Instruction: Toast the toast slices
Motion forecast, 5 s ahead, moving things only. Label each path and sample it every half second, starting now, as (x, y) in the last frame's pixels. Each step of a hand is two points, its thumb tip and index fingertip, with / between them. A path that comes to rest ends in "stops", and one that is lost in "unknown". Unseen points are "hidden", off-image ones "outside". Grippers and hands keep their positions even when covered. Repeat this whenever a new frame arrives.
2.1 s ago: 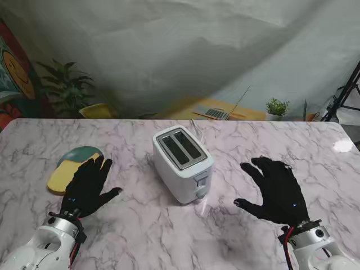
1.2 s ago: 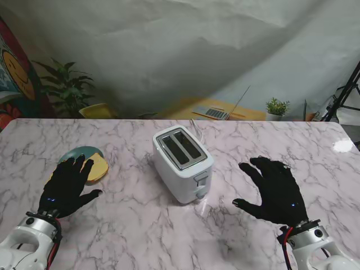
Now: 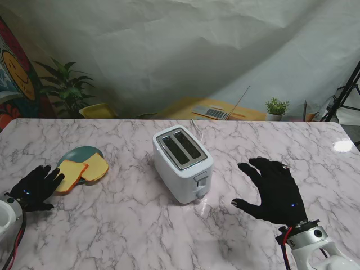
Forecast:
toast slice: (67, 177) (68, 176) (69, 176) (70, 175) (69, 172) (69, 168) (80, 135) (116, 123) (152, 132) (172, 140) (183, 144)
left robot hand: (53, 207)/(63, 175) (50, 205)/(61, 177) (55, 195)/(65, 174) (58, 183)/(67, 174) (58, 176)/(67, 169) (58, 166)/(66, 158) (66, 133)/(75, 125) (98, 121)/(109, 113) (133, 127)/(144, 120) (156, 135)/(166, 127) (171, 139)/(179, 129)
right robot hand: (232, 202)/(239, 165) (231, 202)/(237, 165) (228, 202)/(235, 165) (228, 202)/(234, 165) (228, 202)/(235, 165) (228, 201)/(235, 165) (223, 203)/(229, 165) (212, 190)/(217, 152) (190, 171)/(195, 131) (175, 164)/(180, 127) (174, 162)/(179, 131)

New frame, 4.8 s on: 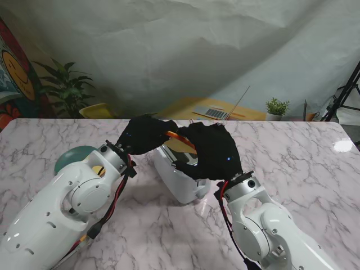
toast slice: (181, 143) (185, 147) (190, 150) (194, 145) (190, 140) (191, 134) (188, 132) stops
left robot hand: (168, 137)/(177, 129) (177, 141)/(182, 129) (179, 145)/(185, 133) (183, 137)/(187, 126) (178, 129)/(178, 101) (151, 131)/(148, 96) (134, 144)/(127, 107) (135, 165)/(137, 128) (133, 172)/(141, 136) (130, 169)/(140, 134) (128, 168)/(137, 133)
right robot hand: (173, 164)/(177, 131) (176, 159)/(182, 131) (181, 147)/(186, 131) (187, 140)/(190, 127) (189, 134)/(193, 122) (191, 124)/(198, 115) (188, 122)/(195, 114) (186, 122)/(193, 114) (187, 122)/(194, 114) (188, 123)/(194, 115) (185, 124)/(192, 116)

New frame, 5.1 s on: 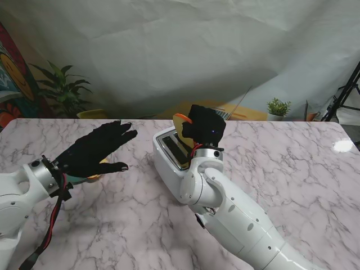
toast slice: (187, 135) (187, 134) (187, 140) (188, 144) (188, 147) (187, 150) (186, 150) (188, 147) stops
left robot hand: (127, 168)/(136, 133) (126, 168)/(135, 133) (127, 169)/(135, 134) (127, 169)/(136, 135) (127, 169)/(136, 135) (127, 171)/(136, 136) (127, 171)/(136, 136) (128, 172)/(137, 137) (127, 171)/(136, 136) (121, 169)/(128, 134) (96, 173)/(94, 141)
right robot hand: (183, 124)/(191, 116) (184, 124)/(191, 115) (186, 131)/(191, 121) (187, 138)/(191, 127) (187, 144)/(190, 133) (186, 148)/(189, 136) (187, 149)/(190, 138) (188, 146)/(193, 135) (178, 149)/(189, 133) (185, 142)/(196, 116) (198, 146)/(210, 111)

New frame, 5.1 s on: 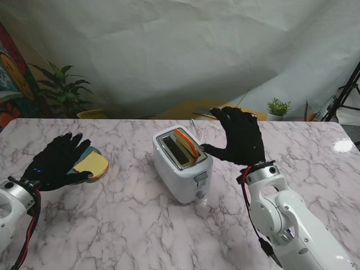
left robot hand: (92, 174)/(89, 142) (95, 182)/(86, 151) (100, 186)/(92, 156) (102, 186)/(93, 158) (98, 186)/(92, 161) (97, 185)/(92, 162) (95, 181)/(93, 163) (92, 177)/(94, 164) (92, 177)/(94, 165) (91, 175)/(94, 165) (86, 167)/(90, 159)
right robot hand: (200, 147)/(211, 111) (199, 176)/(206, 136) (196, 194)/(201, 153) (197, 195)/(205, 155) stops

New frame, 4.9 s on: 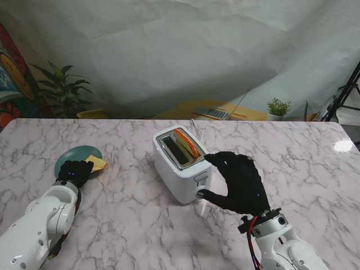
toast slice: (91, 164) (84, 150) (90, 135) (116, 122) (147, 120) (157, 135) (167, 145) (170, 147) (170, 147) (172, 149) (173, 150)
left robot hand: (88, 171)/(92, 163) (78, 151)/(82, 142) (79, 132)/(85, 124) (100, 118)/(108, 110) (131, 113)/(141, 107) (142, 124)/(154, 121) (154, 131)/(164, 130) (157, 132)/(168, 132) (158, 132)/(169, 133) (159, 134)/(170, 135) (163, 138)/(173, 139)
right robot hand: (197, 194)/(205, 156) (197, 193)/(205, 156) (197, 197)/(201, 159) (198, 198)/(198, 159) (200, 196)/(195, 156) (201, 195)/(195, 156) (205, 194)/(200, 155) stops

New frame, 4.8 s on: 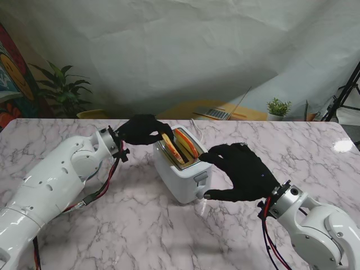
left robot hand: (162, 137)/(172, 138) (165, 141)/(174, 141) (165, 143)/(175, 141) (163, 143)/(174, 135) (154, 144)/(164, 128) (148, 153)/(158, 133) (152, 159)/(161, 139) (154, 161)/(164, 142) stops
right robot hand: (205, 195)/(200, 157) (204, 196)/(199, 158) (203, 197)/(198, 158) (203, 197)/(198, 158) (201, 196)/(196, 158) (200, 196)/(195, 158) (202, 196)/(197, 158) (203, 201)/(198, 166) (199, 204)/(195, 172) (196, 205)/(193, 174) (196, 210)/(192, 179)

